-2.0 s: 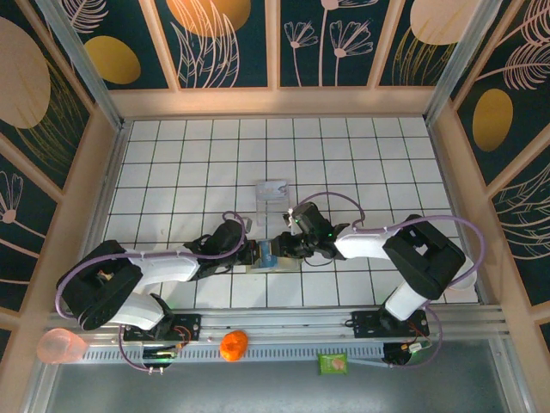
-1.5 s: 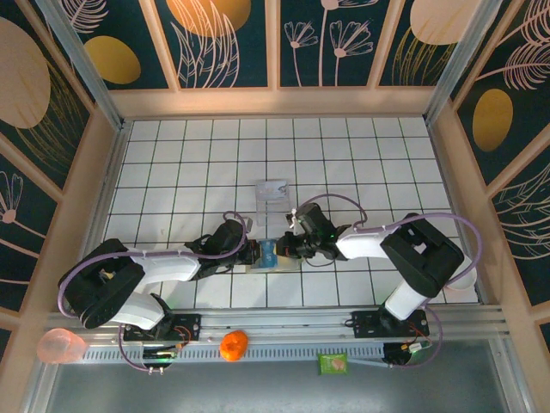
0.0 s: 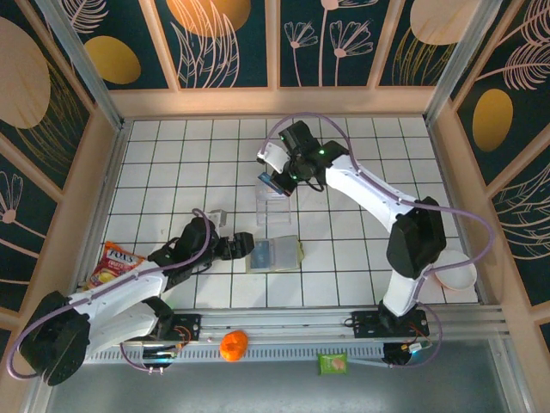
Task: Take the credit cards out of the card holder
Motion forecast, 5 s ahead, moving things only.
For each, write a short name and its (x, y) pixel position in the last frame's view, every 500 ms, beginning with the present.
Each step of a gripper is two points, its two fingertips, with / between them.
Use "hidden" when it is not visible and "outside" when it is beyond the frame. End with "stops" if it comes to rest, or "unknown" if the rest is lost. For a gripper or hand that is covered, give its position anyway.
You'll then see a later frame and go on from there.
blue credit card: (272, 183) (271, 193) (270, 203) (272, 209) (273, 213) stops
robot's left gripper: (228, 241)/(251, 239) (218, 246)/(243, 242) (215, 247)/(241, 242) (215, 247)/(240, 242) (214, 246)/(240, 241) (211, 240)/(237, 234) (204, 241)/(230, 234) (204, 242)/(229, 235) (213, 244)/(232, 240) (242, 252)/(244, 252) (253, 254)/(253, 254)
robot's right gripper: (274, 181)/(274, 180) (272, 190)/(272, 190) (271, 199)/(271, 199) (272, 205)/(272, 204) (260, 197)/(262, 189) (250, 192)/(258, 186) (252, 264)/(260, 257) (252, 260)/(261, 253) (256, 256)/(256, 256) stops

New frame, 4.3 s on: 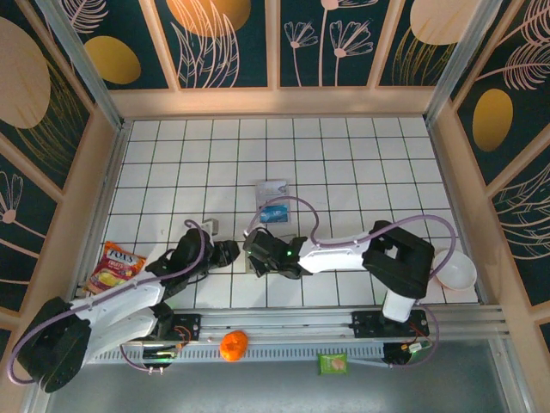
robot's left gripper: (231, 248)/(238, 246) (250, 255)/(250, 255) (252, 257)/(252, 257) (255, 254)/(255, 254) (272, 247)/(272, 247) (290, 260)/(290, 260) (260, 245)/(264, 245) (256, 253)/(260, 253) (252, 246)/(258, 246) (246, 249)/(254, 249) (247, 250)/(253, 250)
robot's right gripper: (258, 255)/(259, 255) (260, 254)/(261, 254) (261, 256)/(261, 256) (286, 249)/(296, 248) (295, 232)/(306, 232) (304, 236)/(313, 236) (278, 251)/(280, 250) (282, 257)/(282, 257) (265, 251)/(271, 250) stops

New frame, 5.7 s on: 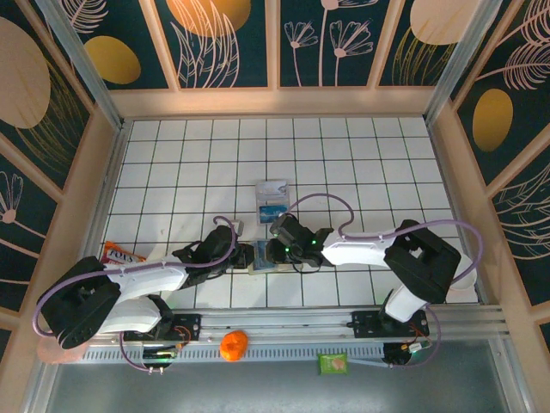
blue credit card: (265, 255) (265, 255) (265, 255) (265, 255) (265, 255) (265, 255) (267, 254) (271, 254) (275, 254) (283, 242) (274, 216)
robot's left gripper: (247, 251)/(252, 251) (251, 250)/(254, 250) (257, 248)/(257, 248) (255, 250)/(255, 250) (255, 250)/(255, 250) (255, 250)/(255, 250) (255, 250)/(255, 250) (255, 250)/(255, 250) (256, 249)/(256, 249) (257, 249)/(257, 249) (249, 241)/(265, 242)
robot's right gripper: (270, 253)/(277, 253) (274, 248)/(279, 247) (270, 248)/(275, 248) (270, 250)/(275, 250) (269, 252)/(274, 252) (271, 253)/(273, 253) (272, 253)/(273, 253) (283, 250)/(283, 250) (280, 251)/(286, 252) (290, 242)/(291, 242) (278, 204)/(279, 204)

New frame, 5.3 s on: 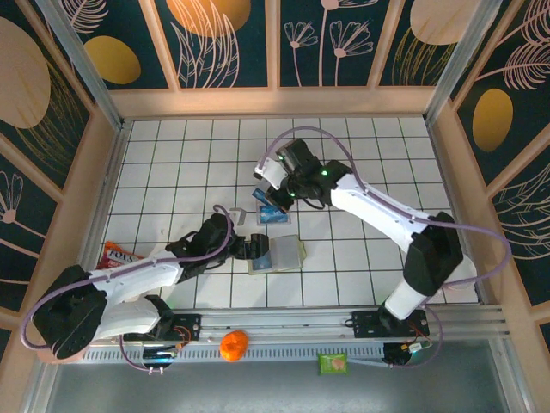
blue credit card: (266, 199) (266, 189) (271, 195) (274, 202) (274, 208) stops
robot's left gripper: (242, 239)/(266, 241) (229, 242)/(255, 243) (220, 243)/(248, 242) (219, 243)/(247, 242) (218, 243)/(246, 241) (219, 241)/(247, 239) (215, 241)/(242, 237) (209, 237)/(237, 232) (208, 240)/(235, 235) (212, 241)/(235, 238) (241, 245)/(247, 244)
robot's right gripper: (268, 196)/(268, 196) (267, 184)/(267, 184) (270, 193)/(270, 193) (273, 197)/(273, 197) (272, 204)/(272, 204) (257, 188)/(259, 179) (258, 201)/(265, 195) (257, 262)/(265, 256) (254, 260)/(262, 254) (259, 259)/(260, 259) (262, 254)/(262, 254)

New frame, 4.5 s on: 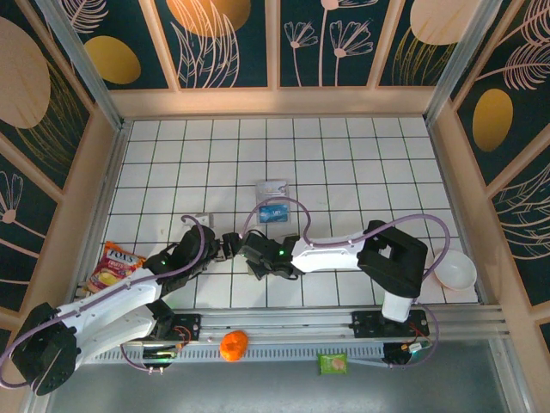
robot's left gripper: (211, 241)/(235, 237) (240, 244)/(246, 244) (254, 254)/(258, 254) (282, 260)/(285, 261) (273, 250)/(278, 251) (254, 253)/(258, 253) (251, 251)/(254, 251) (249, 255)/(249, 255) stops
robot's right gripper: (259, 259)/(260, 259) (262, 255)/(262, 255) (261, 253)/(270, 249) (288, 231)/(294, 230) (288, 242)/(289, 242) (287, 261)/(288, 261) (269, 247)/(272, 247) (265, 256)/(269, 255) stops

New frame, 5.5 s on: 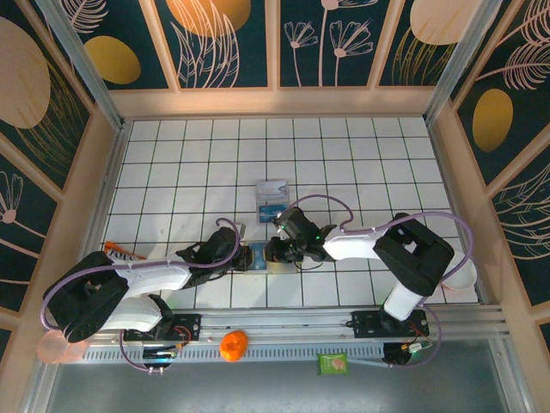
robot's left gripper: (250, 254)/(250, 254) (250, 254)/(250, 254) (244, 250)/(253, 250) (228, 244)/(249, 245) (223, 245)/(246, 245) (221, 245)/(248, 245) (232, 250)/(246, 251) (246, 250)/(256, 251) (255, 251)/(257, 251) (249, 253)/(257, 254) (255, 254)/(265, 256)
robot's right gripper: (266, 256)/(268, 257) (272, 255)/(272, 255) (269, 252)/(274, 252) (260, 259)/(265, 259) (261, 257)/(266, 257) (266, 254)/(272, 254) (271, 248)/(273, 248) (271, 251)/(272, 251) (272, 253)/(274, 253) (274, 252)/(277, 252) (277, 249)/(280, 249)

